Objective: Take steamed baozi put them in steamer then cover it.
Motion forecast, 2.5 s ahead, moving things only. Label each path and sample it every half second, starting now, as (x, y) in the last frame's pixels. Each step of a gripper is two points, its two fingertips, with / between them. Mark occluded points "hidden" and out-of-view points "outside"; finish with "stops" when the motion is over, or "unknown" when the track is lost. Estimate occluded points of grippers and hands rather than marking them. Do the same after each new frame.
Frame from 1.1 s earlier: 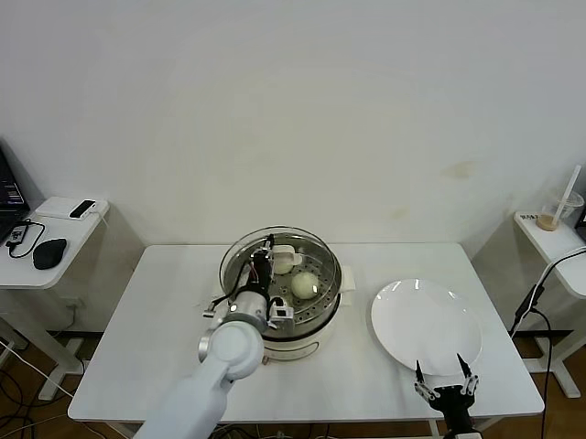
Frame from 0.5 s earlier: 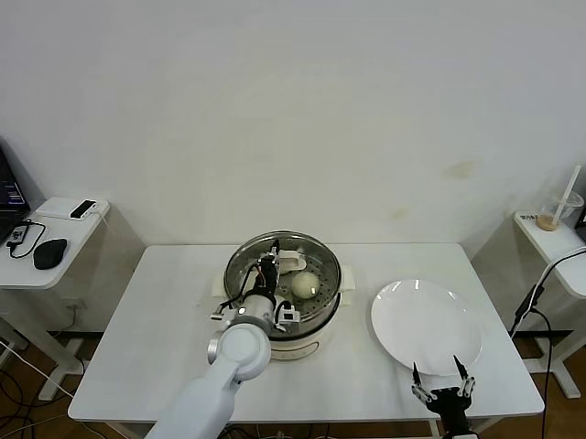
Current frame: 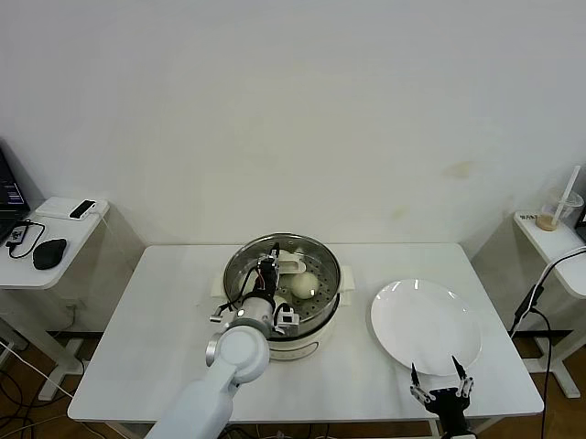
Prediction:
robot's left gripper: (278, 246)/(278, 249) (279, 248)/(279, 250) (277, 240)/(279, 256) (267, 252)/(277, 281) (199, 289)/(240, 308) (148, 353)/(195, 354)

